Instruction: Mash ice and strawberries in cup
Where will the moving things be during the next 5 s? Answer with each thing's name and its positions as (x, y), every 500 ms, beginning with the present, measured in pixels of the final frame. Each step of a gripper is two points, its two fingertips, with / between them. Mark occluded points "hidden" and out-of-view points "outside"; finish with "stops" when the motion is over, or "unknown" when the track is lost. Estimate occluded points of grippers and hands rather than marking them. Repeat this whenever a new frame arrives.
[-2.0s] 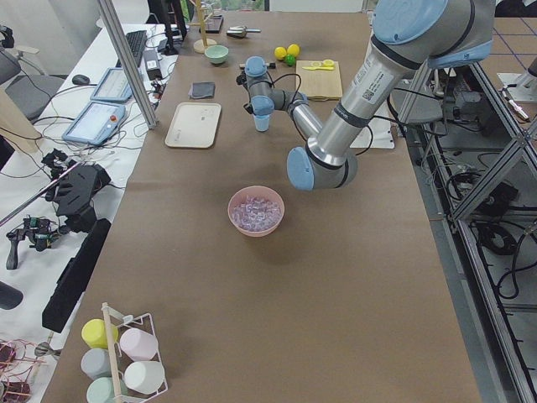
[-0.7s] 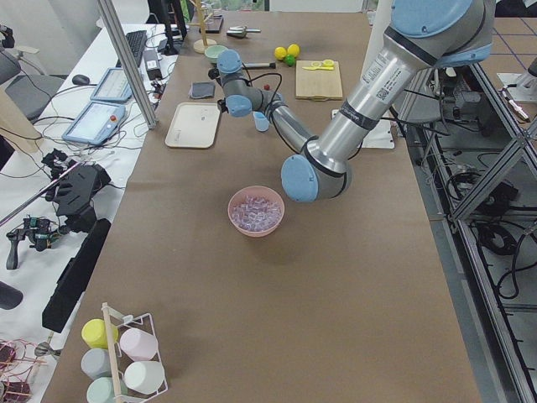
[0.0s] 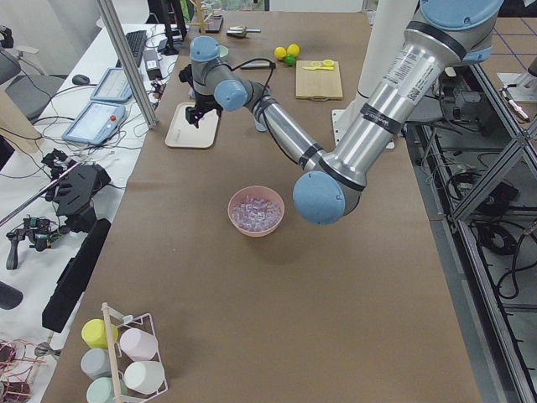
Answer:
robot's left gripper: (197, 127)/(218, 118) (182, 154)/(204, 143) (170, 185)/(193, 172) (171, 195)/(195, 181) (169, 191)/(193, 178) (169, 190)/(193, 177) (165, 192)/(191, 180) (166, 192)/(192, 181) (169, 195)/(194, 183) stops
robot's right gripper: (256, 6)/outside (250, 15)/(251, 8) (245, 36)/(246, 29) (249, 56)/(249, 48) (259, 73)/(259, 65) (264, 84)/(266, 75) (267, 91)/(269, 81) (267, 94)/(269, 84) (267, 95)/(268, 85) (266, 95)/(267, 87) (266, 94)/(267, 90)

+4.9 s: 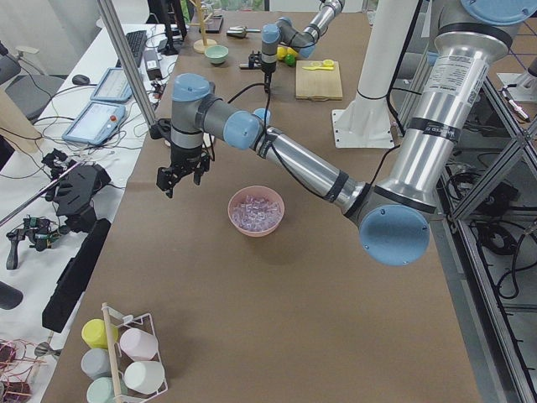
red strawberry: (267, 87) (262, 84) (260, 85) (261, 89) (261, 93) (262, 97) (262, 101) (263, 105) hidden hidden hidden
robot's left gripper: (170, 197)/(195, 186) (171, 200)/(197, 188) (174, 203)/(199, 191) (175, 206)/(200, 194) (183, 207)/(207, 192) (188, 210)/(211, 195) (189, 212)/(212, 196) (191, 217)/(214, 201) (194, 221)/(217, 205) stops
robot's right gripper: (267, 94)/(267, 90) (260, 87)/(260, 83) (249, 77)/(250, 73) (249, 82)/(249, 79) (259, 97)/(258, 94) (263, 107)/(261, 104) (265, 112)/(263, 109) (265, 114)/(263, 110) (263, 114)/(261, 110) (263, 114)/(258, 107) (258, 106)/(252, 99)

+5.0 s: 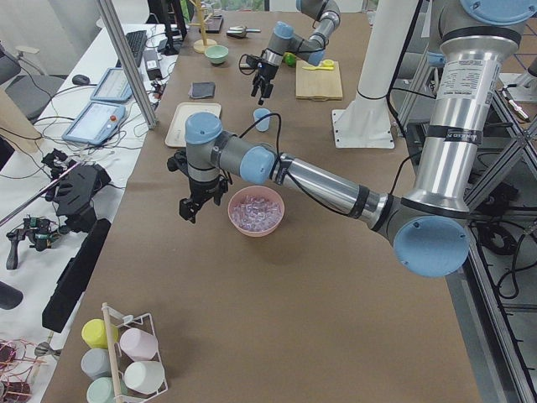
steel muddler with black tip: (258, 65) (258, 65) (258, 65) (258, 65) (258, 65) (258, 65) (258, 65) (258, 65) (254, 62) (250, 56) (245, 52)
robot's left gripper: (192, 222)/(215, 206) (178, 231)/(200, 211) (167, 230)/(186, 206) (161, 224)/(181, 201) (157, 220)/(177, 196) (156, 220)/(177, 197) stops
robot's right gripper: (257, 105)/(251, 97) (246, 86)/(242, 79) (243, 74)/(242, 66) (242, 68)/(244, 60) (245, 64)/(247, 56) (246, 67)/(247, 59) (245, 71)/(246, 62) (246, 72)/(247, 65) (246, 72)/(247, 68) (244, 69)/(245, 66) (233, 54)/(233, 51)

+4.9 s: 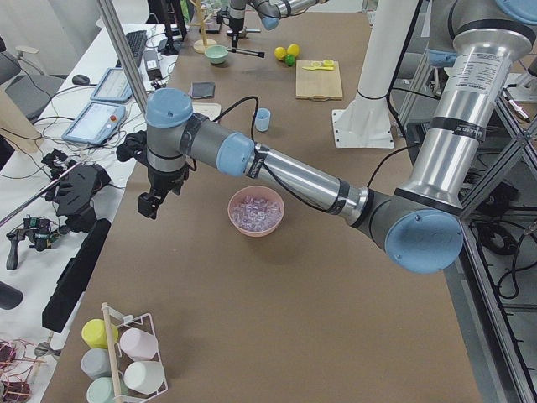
steel muddler with black tip: (246, 52) (239, 51) (232, 50) (225, 50) (231, 54) (236, 59) (238, 65) (241, 71) (244, 77) (252, 84) (255, 87)
robot's left gripper: (152, 217)/(175, 195) (159, 226)/(180, 204) (162, 230)/(182, 207) (164, 237)/(184, 214) (167, 243)/(186, 219) (169, 246)/(187, 222) (172, 249)/(190, 225) (175, 253)/(192, 228) (176, 257)/(193, 231) (176, 258)/(193, 233) (178, 261)/(195, 235)
robot's right gripper: (235, 57)/(235, 54) (221, 36)/(222, 34) (211, 26)/(211, 24) (213, 37)/(213, 36) (220, 39)/(220, 37) (229, 45)/(229, 43) (233, 53)/(234, 51) (233, 60)/(233, 58) (237, 67)/(237, 64) (245, 73)/(246, 71) (253, 77)/(253, 75)

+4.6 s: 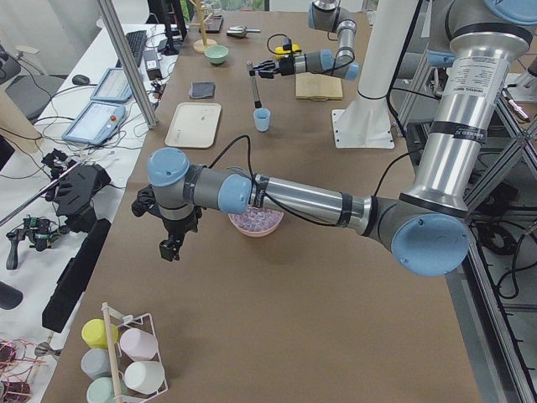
steel muddler with black tip: (254, 86) (256, 88) (257, 90) (259, 92) (260, 96) (261, 97) (260, 93) (259, 89) (257, 85) (256, 88) (255, 91)
robot's left gripper: (176, 258)/(193, 233) (178, 261)/(195, 236) (180, 264)/(197, 239) (183, 269)/(200, 243) stops
robot's right gripper: (248, 75)/(248, 72) (254, 78)/(254, 76) (254, 80)/(254, 77) (254, 81)/(254, 78) (254, 85)/(254, 82) (256, 88)/(256, 85) (256, 89)/(256, 86) (253, 84)/(253, 81) (251, 75)/(251, 72) (248, 75)/(249, 72) (248, 80)/(248, 77)

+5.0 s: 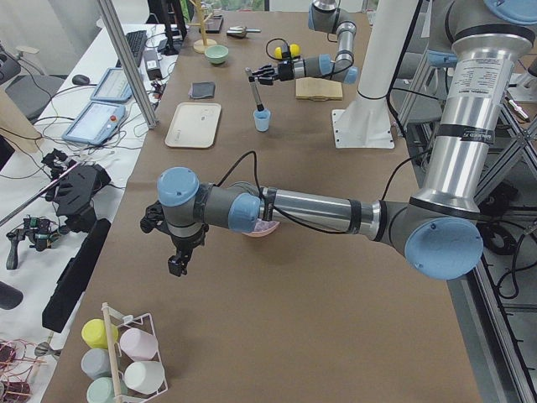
steel muddler with black tip: (255, 92) (255, 96) (255, 100) (253, 93) (249, 82) (246, 72) (244, 63) (241, 55) (242, 52) (248, 56) (253, 60)
robot's left gripper: (183, 272)/(200, 247) (183, 273)/(200, 247) (185, 274)/(201, 248) (186, 278)/(202, 251) (183, 275)/(200, 249) (180, 270)/(197, 245) (173, 262)/(192, 237) (170, 254)/(190, 231) (170, 243)/(191, 221) (168, 238)/(190, 217) (166, 233)/(188, 212)
robot's right gripper: (248, 81)/(248, 77) (248, 86)/(248, 82) (248, 90)/(248, 87) (248, 90)/(248, 87) (245, 80)/(245, 77) (239, 64)/(239, 61) (230, 62)/(229, 59) (227, 54)/(227, 53) (229, 49)/(230, 48) (236, 56)/(237, 55) (241, 63)/(242, 61)

